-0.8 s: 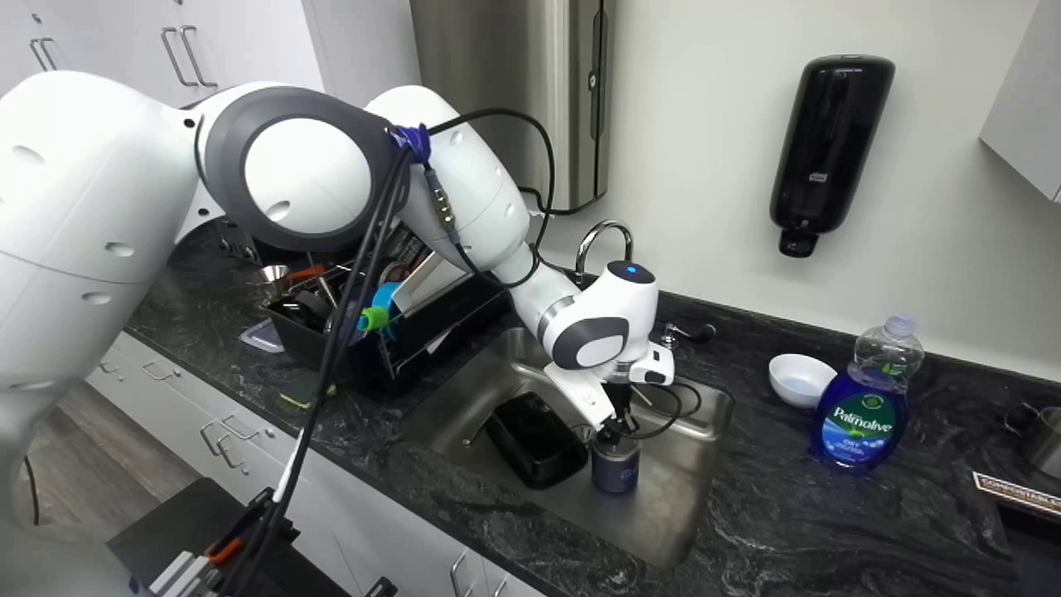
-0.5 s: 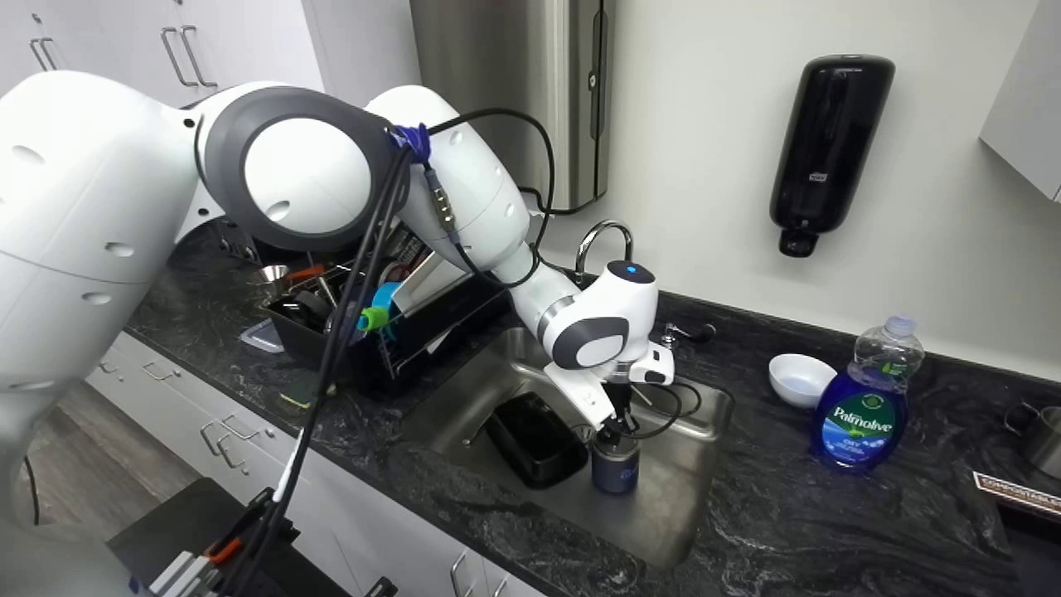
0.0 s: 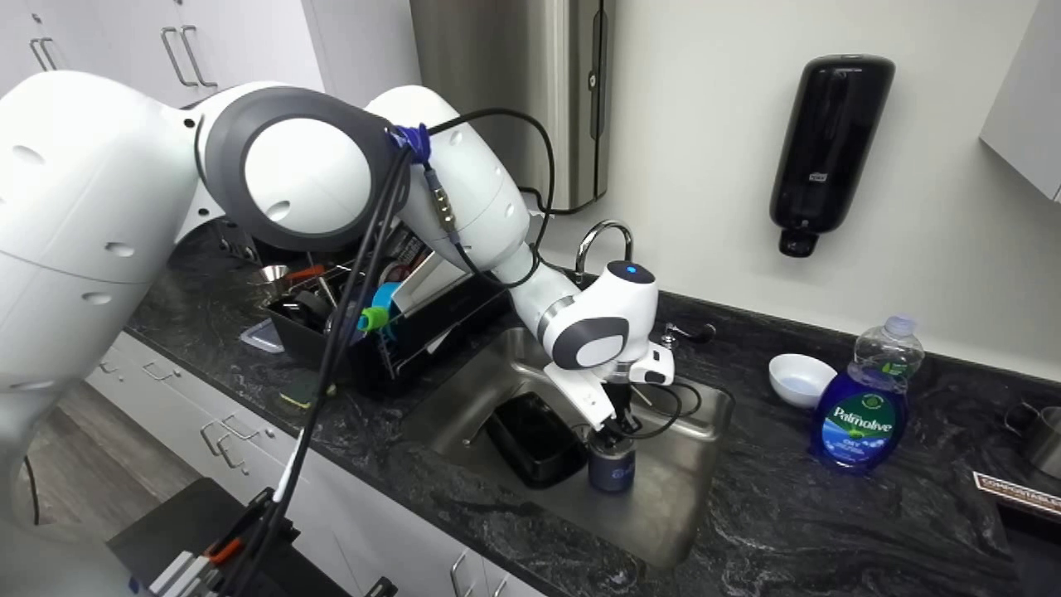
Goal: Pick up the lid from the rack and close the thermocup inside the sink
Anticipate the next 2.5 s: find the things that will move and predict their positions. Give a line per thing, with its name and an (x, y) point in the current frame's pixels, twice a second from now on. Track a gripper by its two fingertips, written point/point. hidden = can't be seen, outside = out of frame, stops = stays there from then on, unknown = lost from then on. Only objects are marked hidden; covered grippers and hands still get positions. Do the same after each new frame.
gripper: (612, 445)/(600, 433) (619, 444)/(601, 424) (618, 444)/(600, 424) (636, 436)/(606, 404) (647, 417)/(614, 384) (642, 421)/(603, 389)

